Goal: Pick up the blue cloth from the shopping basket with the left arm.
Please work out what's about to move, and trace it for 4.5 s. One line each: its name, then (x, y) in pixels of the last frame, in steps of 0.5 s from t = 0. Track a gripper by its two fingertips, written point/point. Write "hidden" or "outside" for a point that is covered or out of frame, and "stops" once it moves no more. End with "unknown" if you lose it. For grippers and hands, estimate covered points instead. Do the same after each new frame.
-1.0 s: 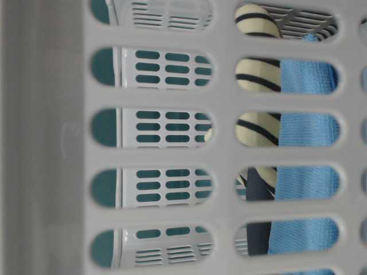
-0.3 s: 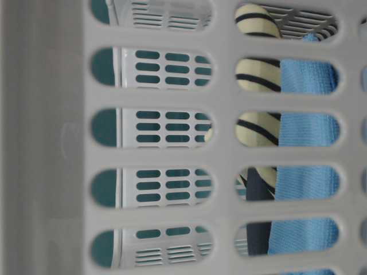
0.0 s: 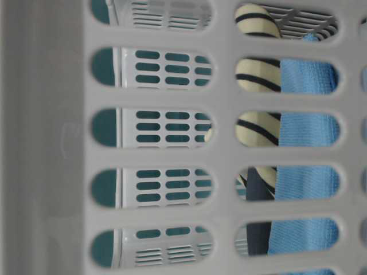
blue cloth: (318, 162) (318, 162) (320, 162) (302, 160) (270, 156) hidden hidden hidden hidden hidden
robot gripper: outside outside (278, 142)/(276, 157) (326, 148)/(325, 157) (281, 144)/(280, 154) outside outside outside outside outside

